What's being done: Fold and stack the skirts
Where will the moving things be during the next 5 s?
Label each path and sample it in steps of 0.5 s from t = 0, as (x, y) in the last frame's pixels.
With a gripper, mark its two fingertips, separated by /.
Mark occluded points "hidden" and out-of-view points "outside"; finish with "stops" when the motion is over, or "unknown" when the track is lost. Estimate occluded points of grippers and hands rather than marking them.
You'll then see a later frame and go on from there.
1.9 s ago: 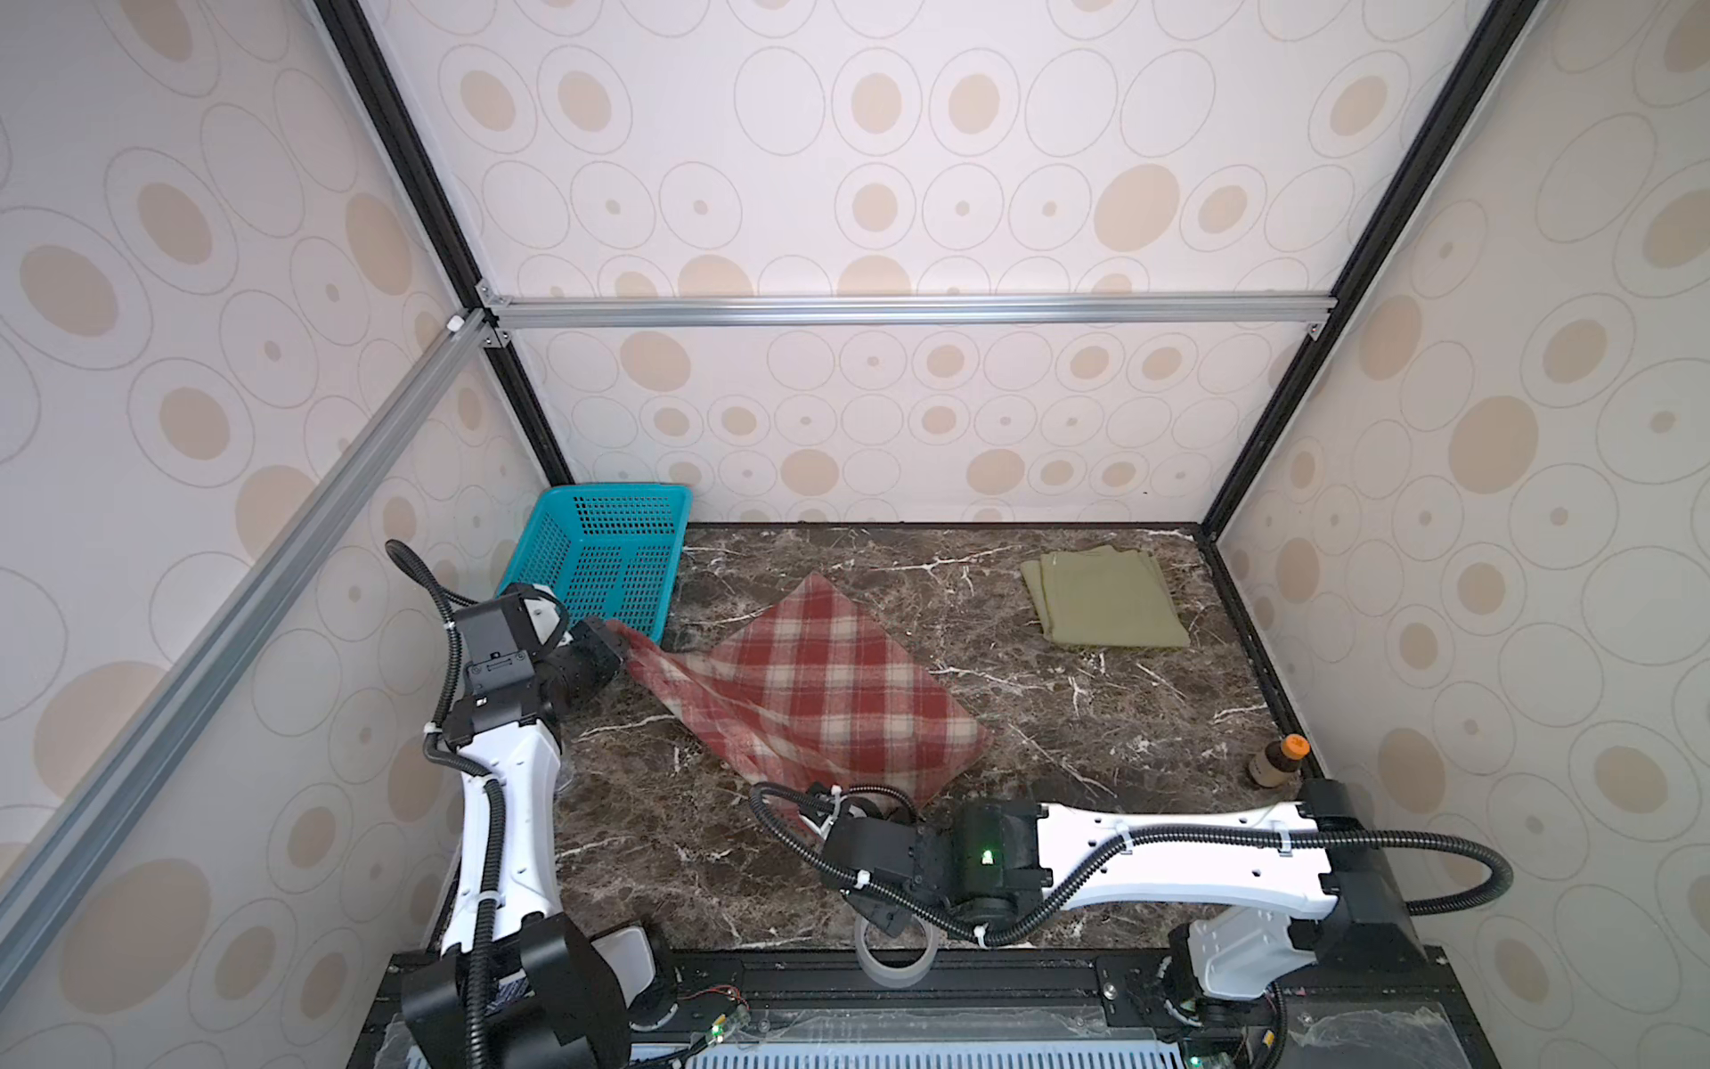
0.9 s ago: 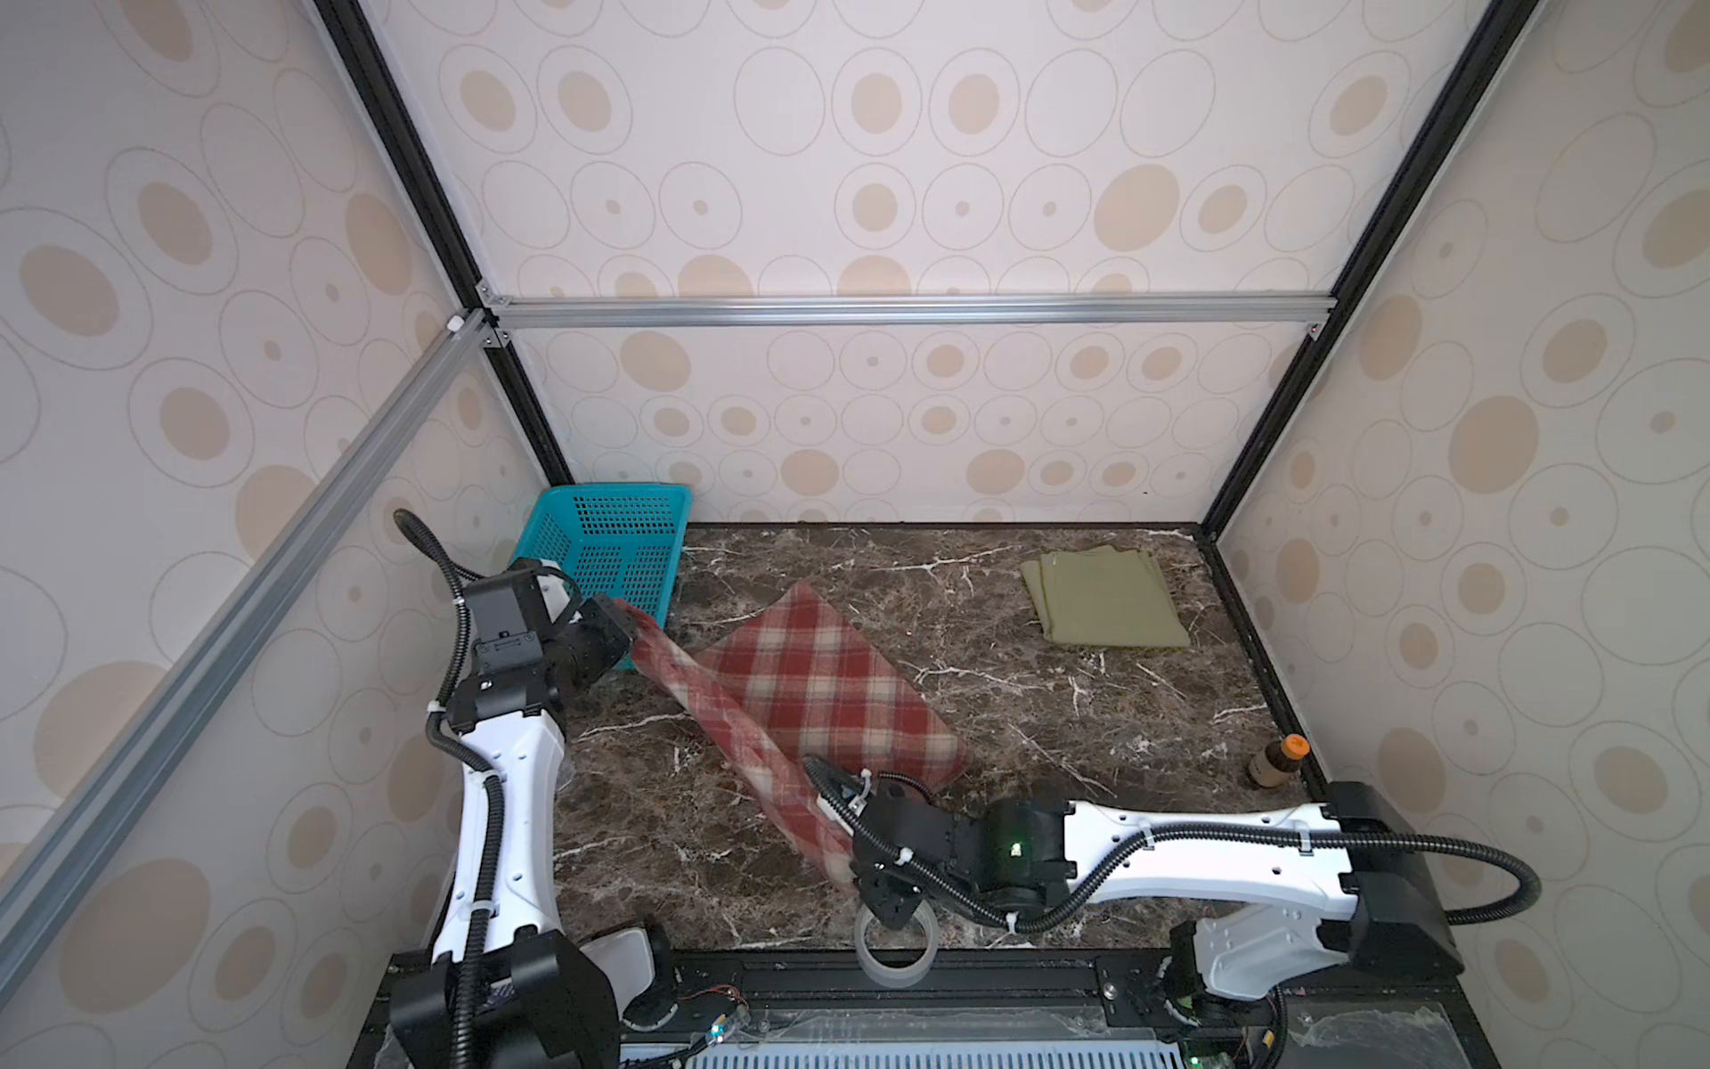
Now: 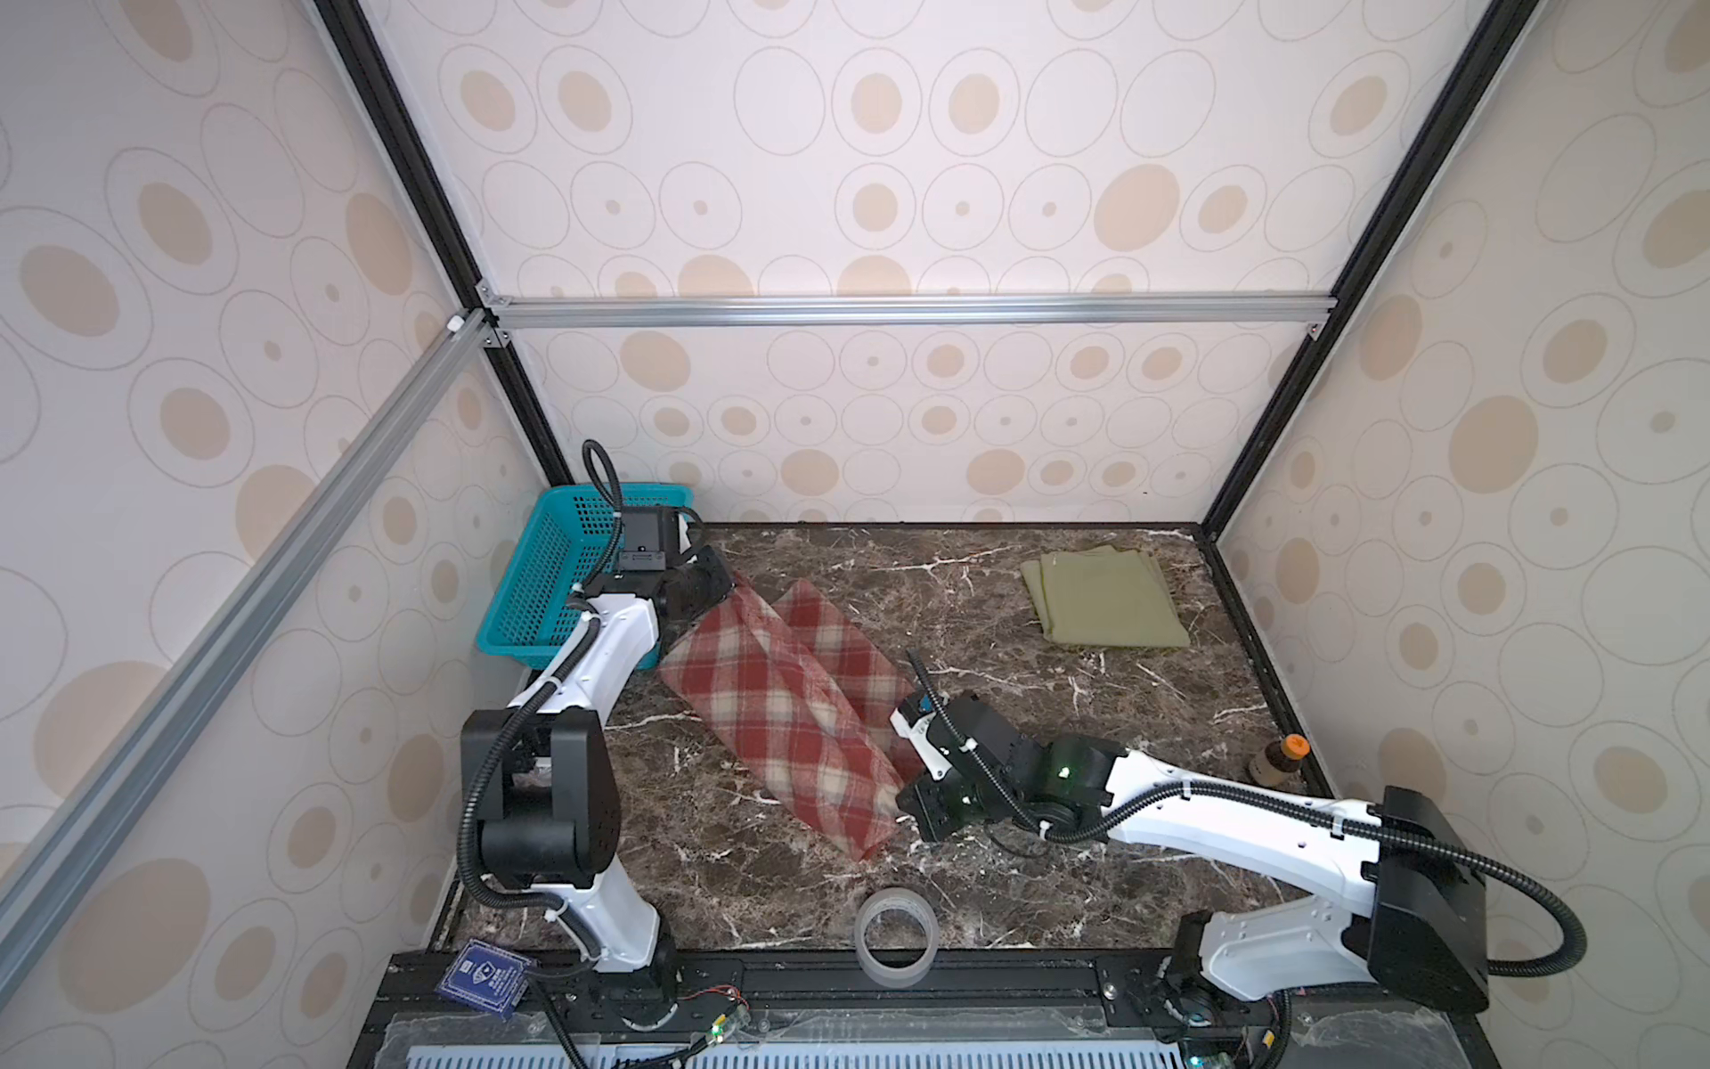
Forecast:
robot's left gripper: (723, 578)/(725, 577) (744, 579)/(745, 578) (758, 571)/(759, 571) stops
robot's right gripper: (901, 802)/(903, 801) (909, 794)/(911, 793) (919, 776)/(921, 775) (924, 769)/(925, 768) (927, 760)/(928, 760) (930, 757)/(932, 756) (932, 749)/(934, 749) (937, 742)/(939, 742) stops

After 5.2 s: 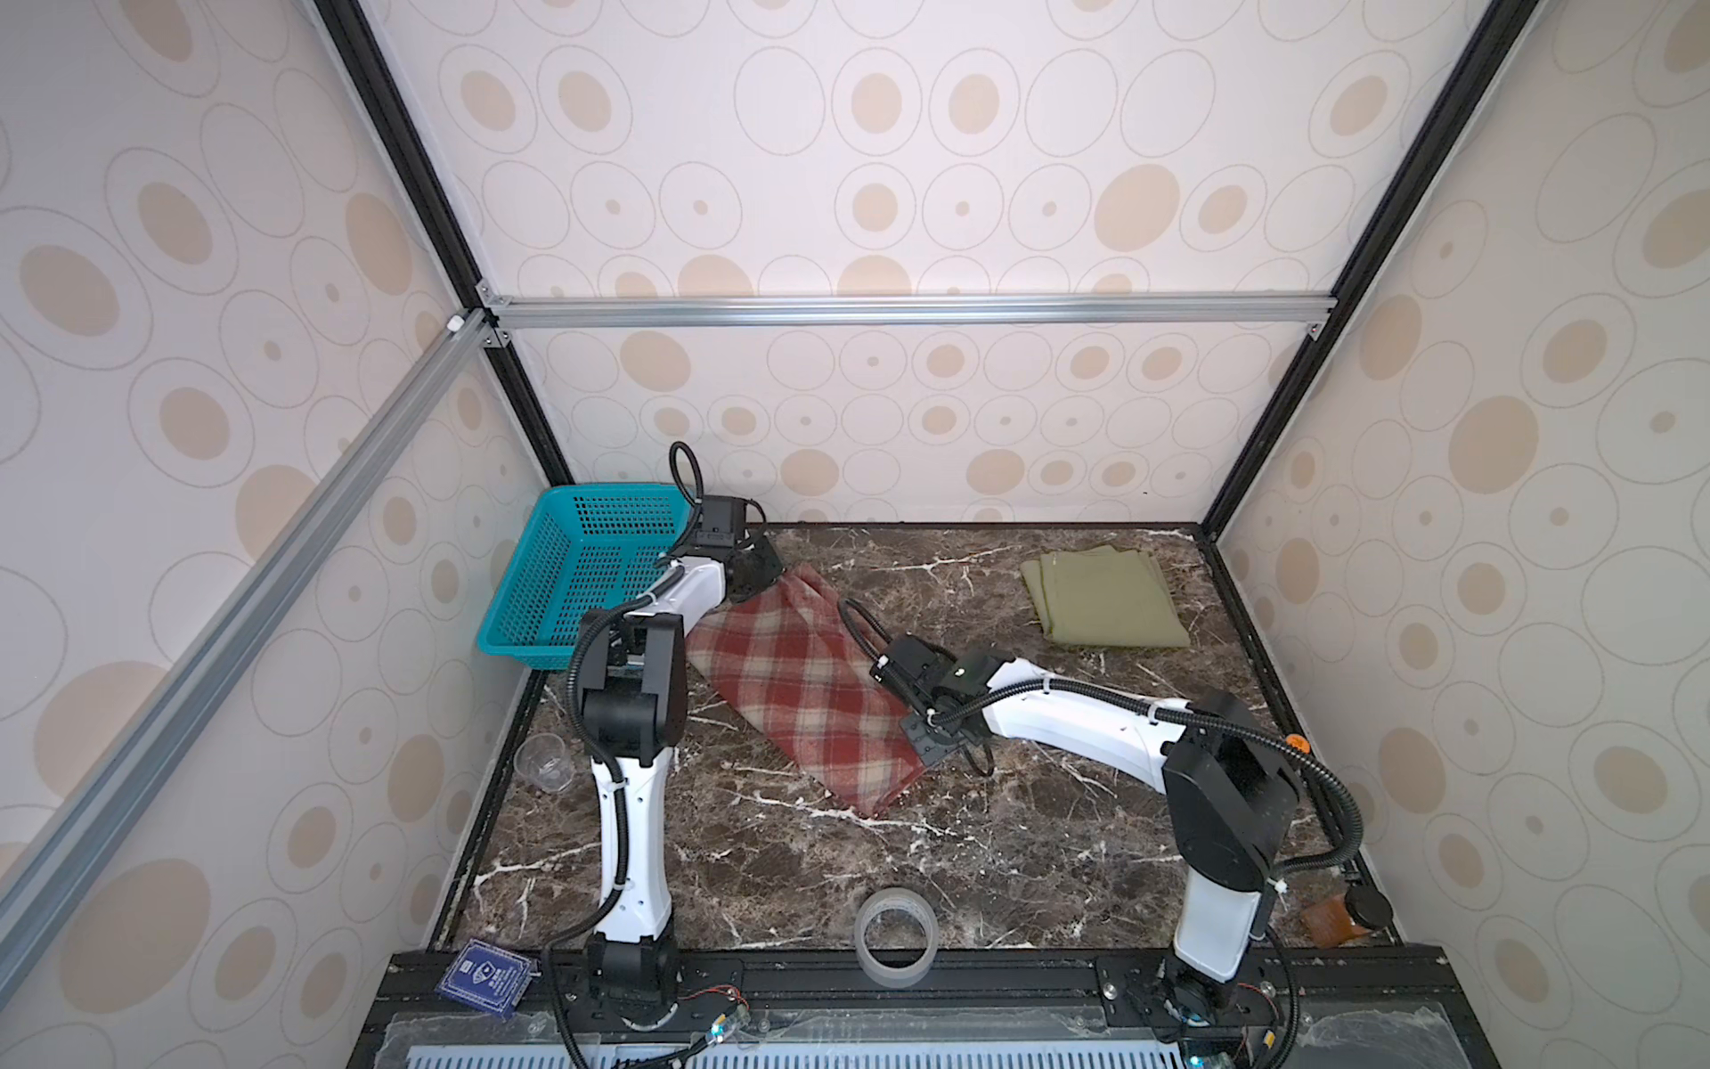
robot's left gripper: (771, 568)/(772, 567) (764, 558)/(777, 550) (774, 573)/(779, 570) (787, 591)/(793, 588) (786, 588)/(792, 585) (780, 604)/(786, 601) (753, 595)/(759, 591) (727, 666)/(733, 661) (715, 663)/(720, 659) (711, 678)/(716, 674) (711, 653)/(717, 648)
robot's right gripper: (941, 731)/(943, 729) (937, 735)/(963, 719) (931, 728)/(941, 723) (937, 726)/(943, 724) (946, 736)/(950, 734) (963, 722)/(966, 721) (955, 705)/(960, 703) (922, 752)/(927, 751) (934, 784)/(937, 783) (958, 803)/(961, 802) (921, 749)/(923, 748)

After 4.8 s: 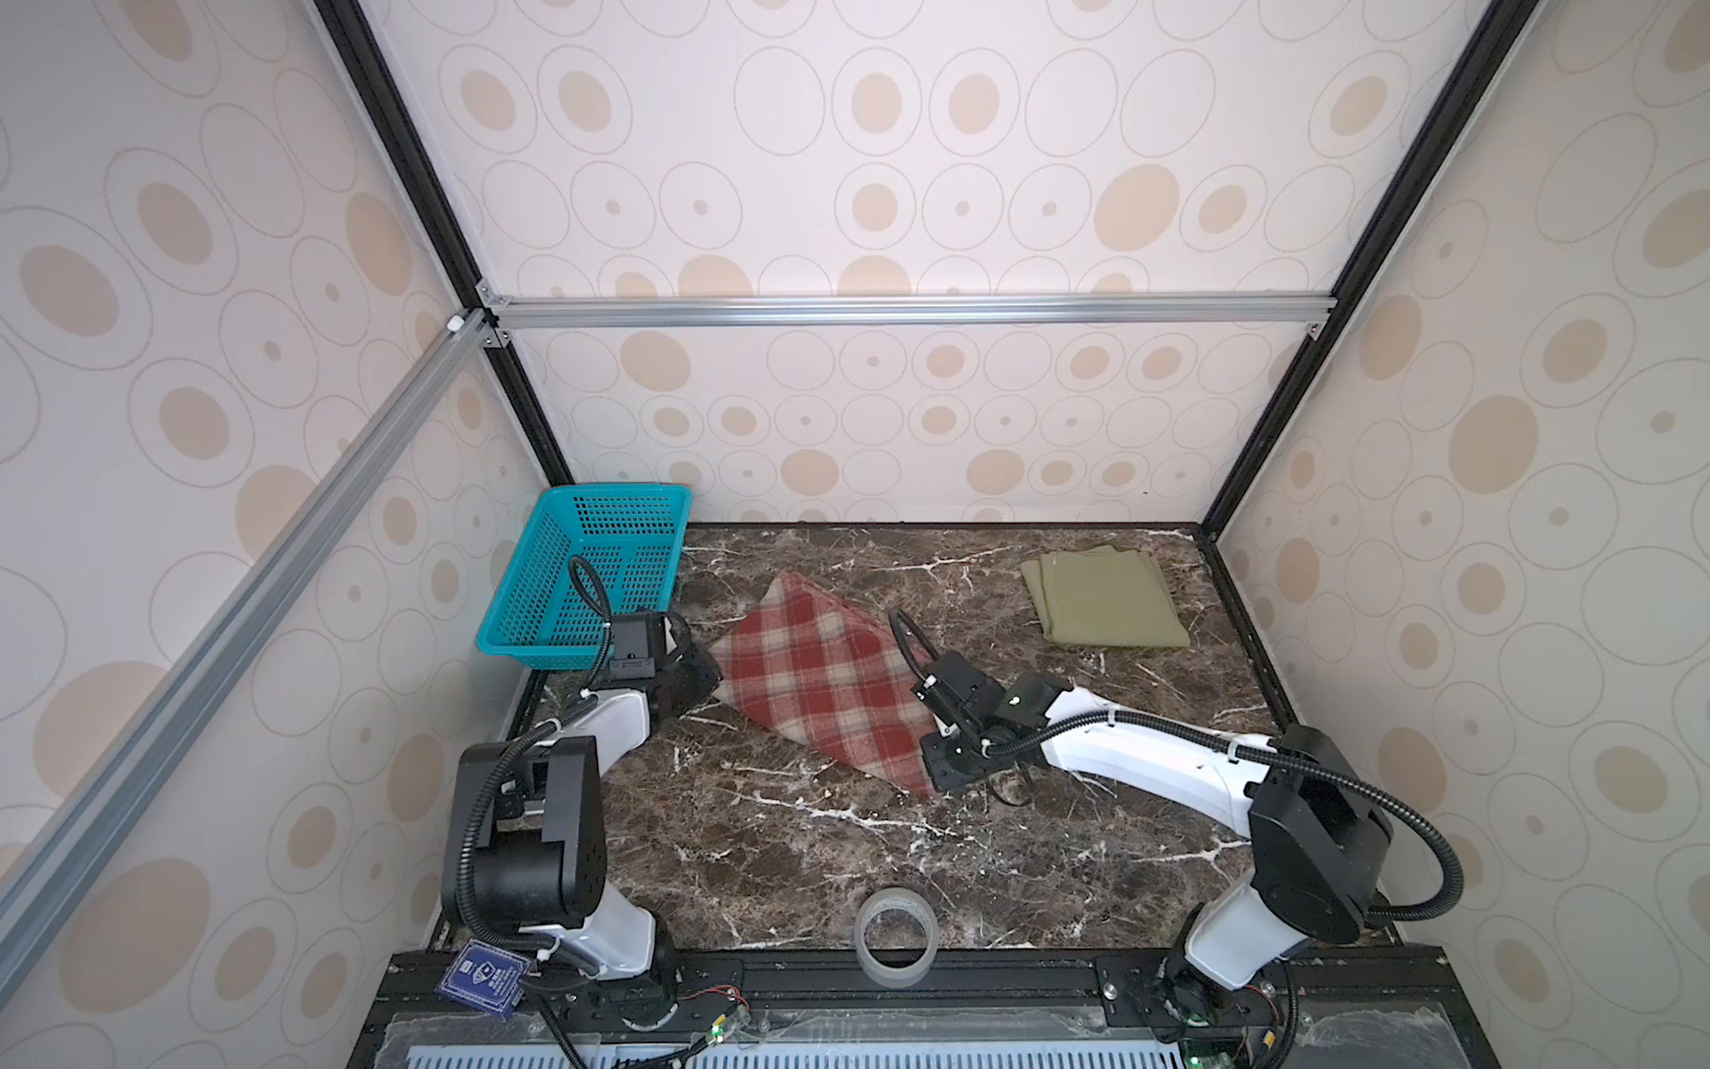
red plaid skirt: (834, 681) (831, 684) (836, 690) (841, 696) (848, 702) (858, 705) (866, 708) (864, 715) stops
robot's left gripper: (709, 673)/(716, 667) (717, 652)/(722, 648) (721, 677)/(725, 674) (719, 704)/(723, 700) (747, 742)/(752, 738) (756, 675)/(762, 672) (774, 698)/(779, 695) (770, 738)/(774, 735) (769, 732)/(774, 730) (860, 669)/(865, 668) (956, 674)/(960, 674)
robot's right gripper: (941, 767)/(944, 766) (912, 758)/(913, 758) (933, 781)/(934, 781) (953, 779)/(954, 778) (983, 770)/(984, 770) (998, 746)/(999, 745) (1005, 744)/(1007, 744) (998, 743)/(999, 743) (995, 738)/(996, 738) (1012, 710)/(1017, 710) (1032, 705)/(1058, 714)

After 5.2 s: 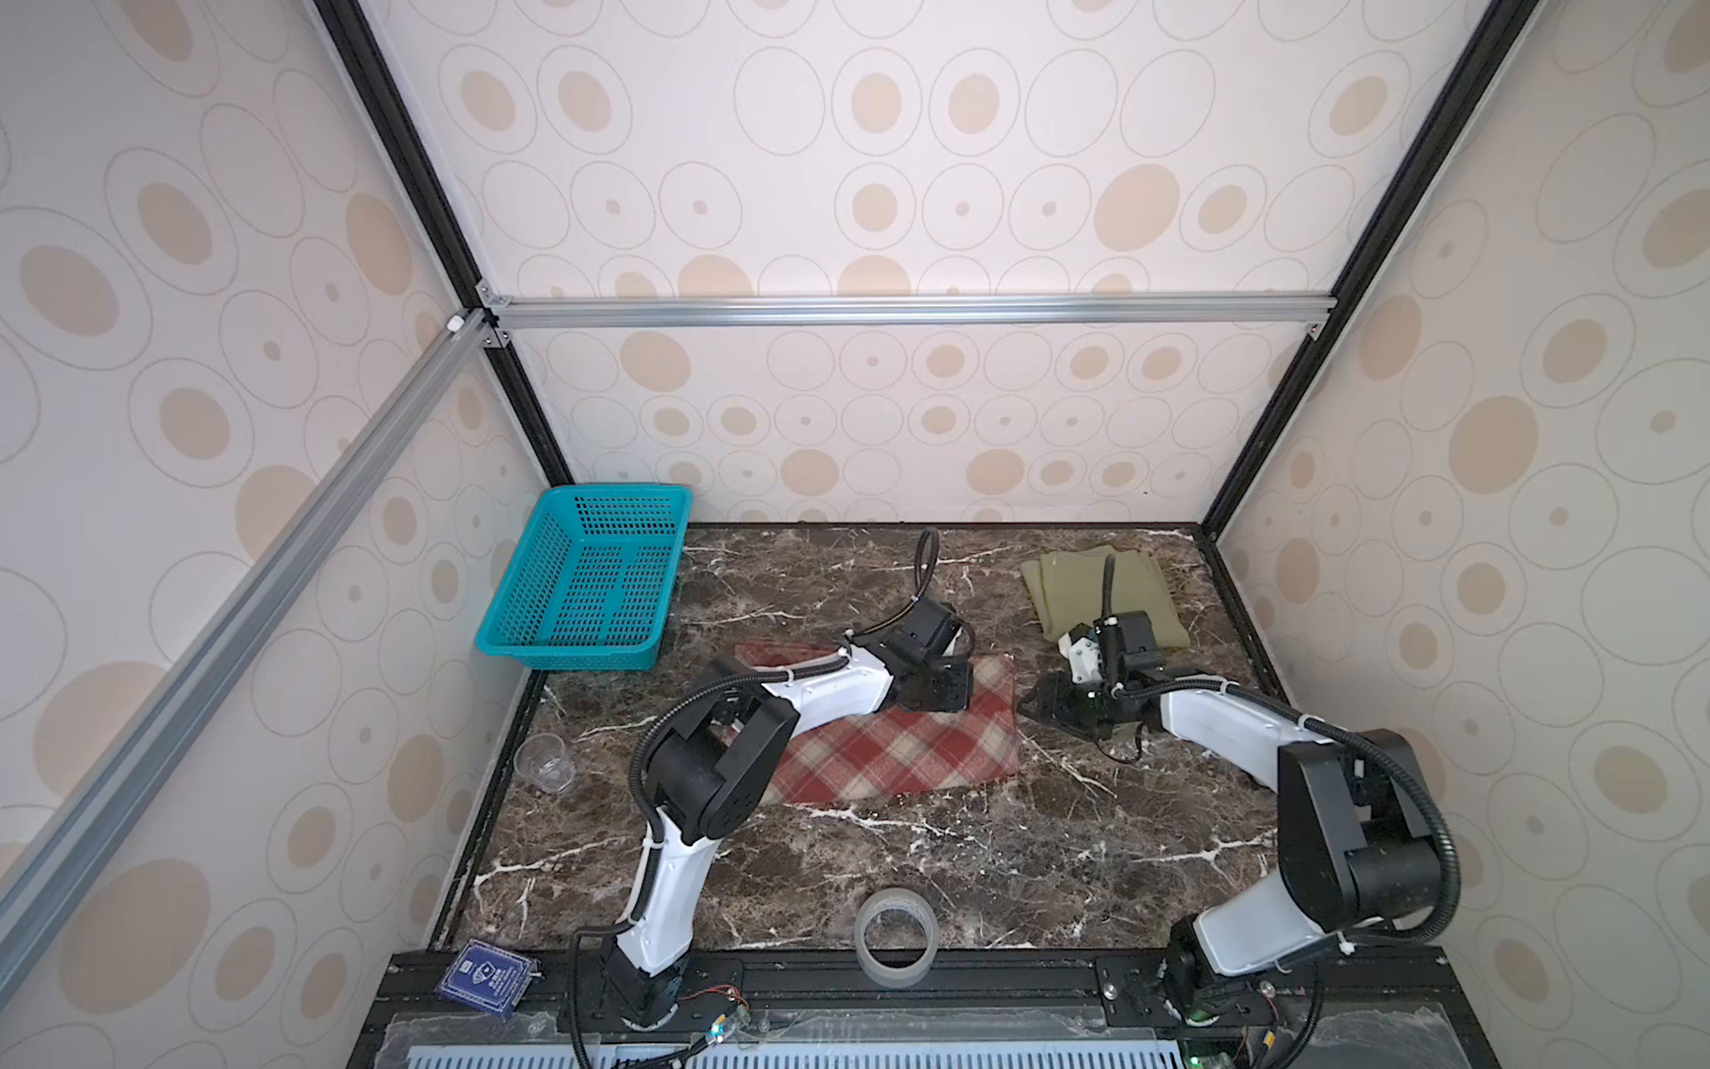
red plaid skirt: (863, 724) (863, 724) (863, 724) (863, 724) (863, 724) (871, 724) (895, 724) (920, 717) stops
robot's left gripper: (960, 693)/(964, 693) (958, 709)/(960, 709) (958, 709)/(961, 709) (960, 709)/(962, 709) (961, 709)/(963, 709) (922, 691)/(924, 690) (889, 716)/(890, 716) (918, 733)/(920, 733) (951, 732)/(952, 731) (943, 721)/(944, 721) (870, 728)/(872, 728)
robot's right gripper: (1019, 709)/(1046, 720) (997, 719)/(1019, 730) (988, 717)/(1000, 724) (979, 713)/(995, 722) (978, 719)/(980, 721) (991, 706)/(994, 707) (1009, 694)/(1013, 695) (1024, 674)/(1028, 674) (1005, 656)/(1009, 656) (979, 663)/(983, 663) (980, 662)/(984, 662)

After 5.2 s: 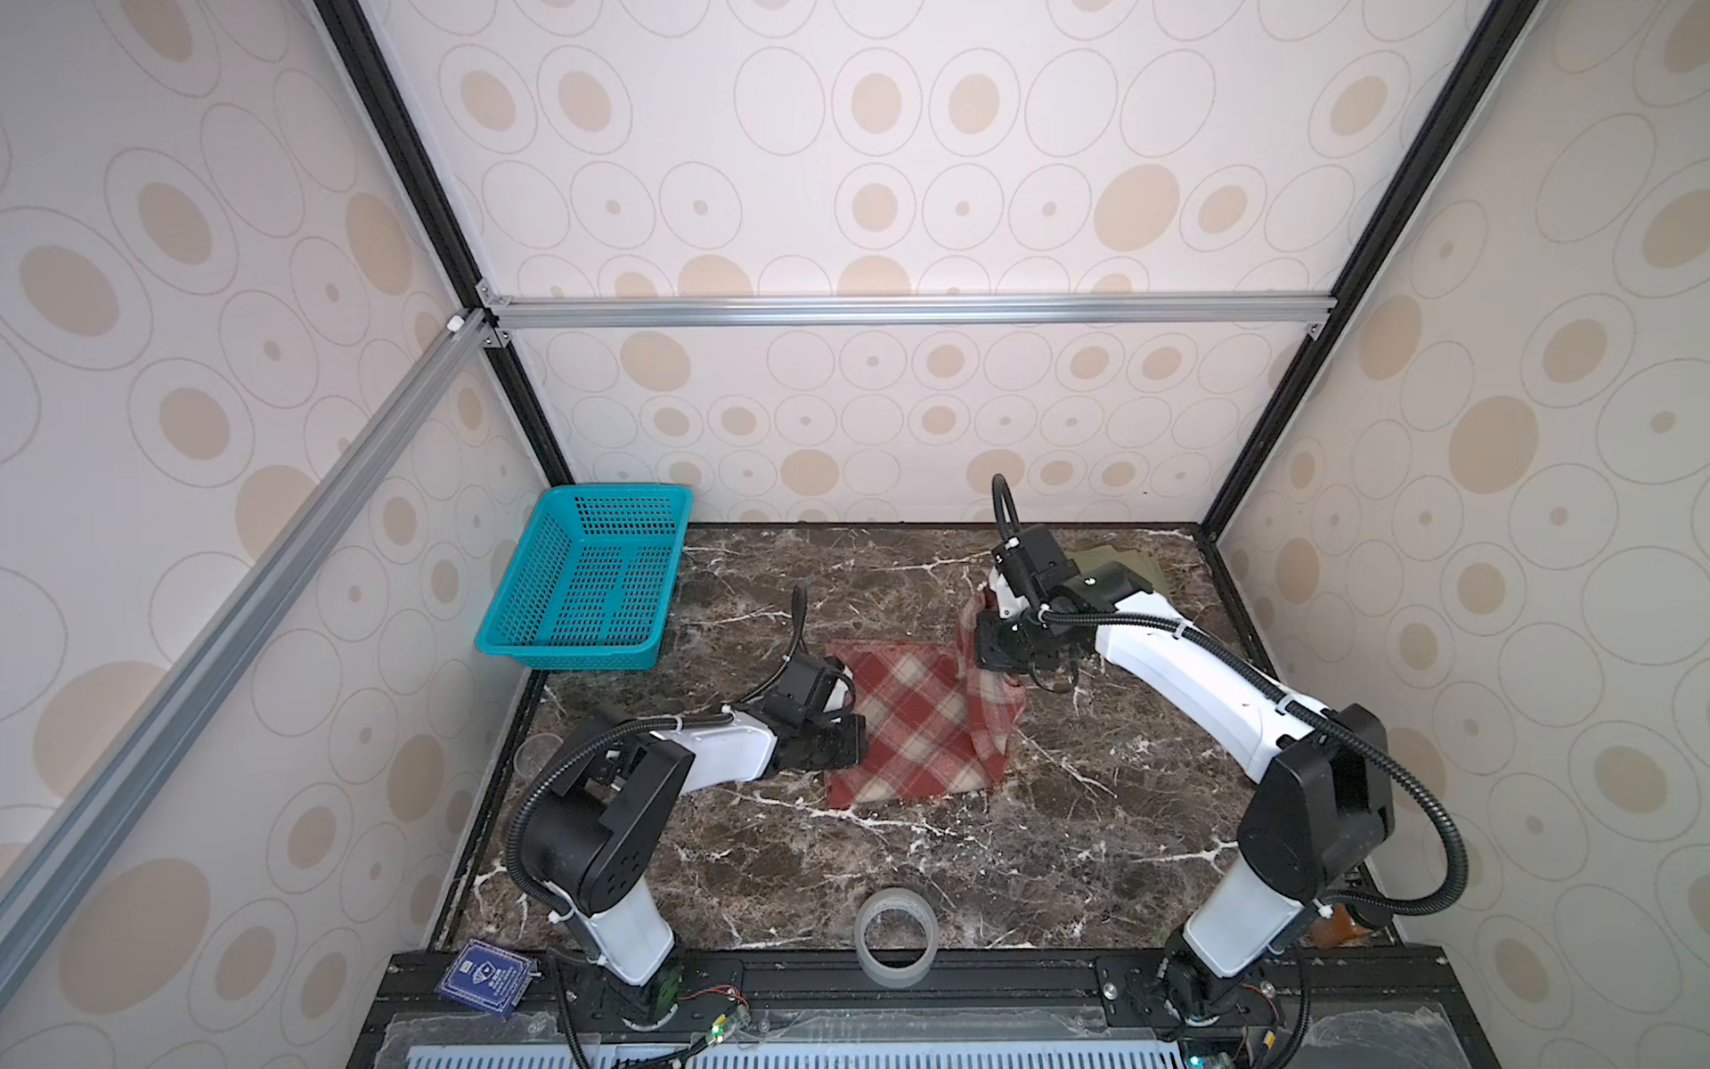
robot's left gripper: (864, 748)/(865, 748) (887, 755)/(888, 755) (908, 762)/(910, 762) (885, 754)/(887, 754) (879, 774)/(880, 774) (880, 775)/(882, 774) (880, 775)/(882, 775) (869, 754)/(871, 754) (842, 739)/(843, 738) (848, 717)/(849, 716) (844, 704)/(845, 704)
robot's right gripper: (980, 659)/(984, 660) (961, 656)/(965, 656) (920, 679)/(924, 680) (923, 683)/(927, 684) (912, 700)/(916, 700) (915, 697)/(920, 696) (925, 693)/(930, 692) (905, 706)/(909, 705) (887, 715)/(908, 713) (874, 720)/(904, 720) (872, 725)/(904, 725)

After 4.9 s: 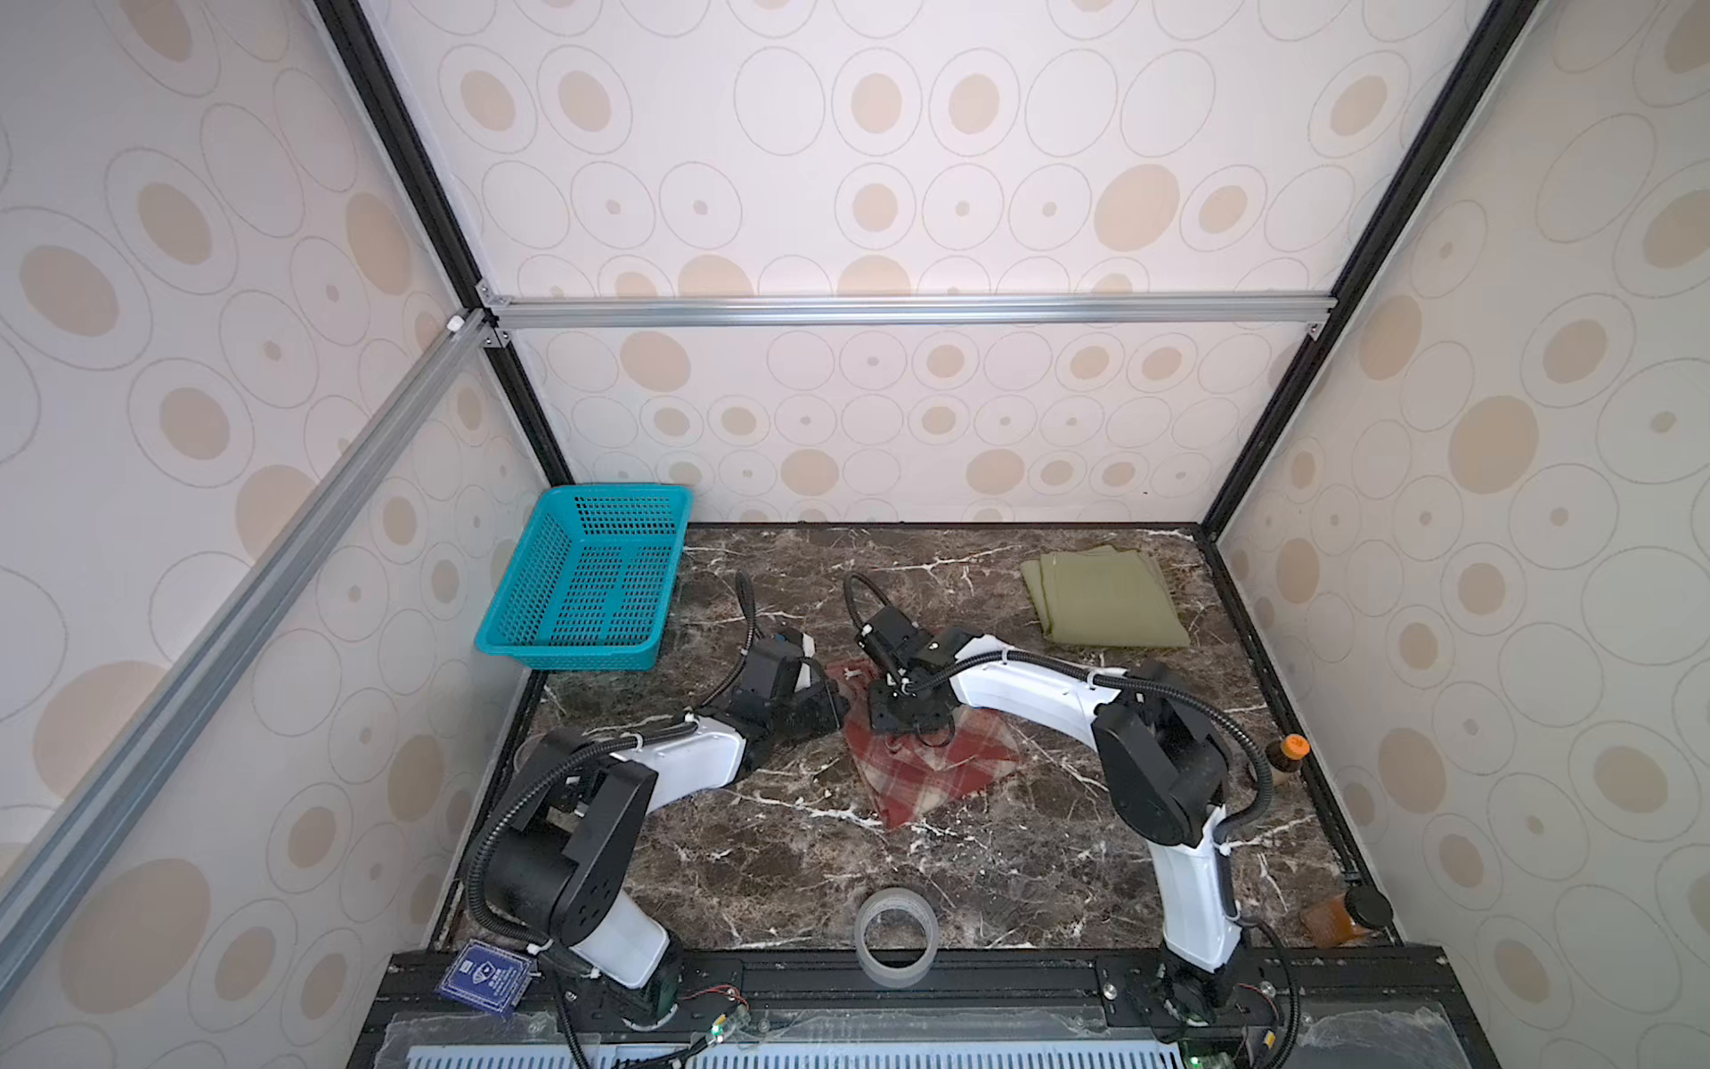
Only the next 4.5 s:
robot's left gripper: (845, 706)/(846, 705) (839, 692)/(841, 692) (843, 663)/(845, 662) (872, 651)/(873, 650) (889, 655)/(890, 655) (875, 656)/(877, 655) (868, 658)/(870, 658) (861, 672)/(862, 672) (859, 652)/(860, 652) (852, 598)/(854, 598)
robot's right gripper: (873, 725)/(904, 724) (871, 730)/(903, 729) (879, 738)/(913, 739) (892, 725)/(903, 726) (892, 759)/(902, 760) (889, 772)/(910, 772) (895, 758)/(904, 759) (894, 778)/(898, 777) (869, 770)/(870, 770) (882, 714)/(883, 714)

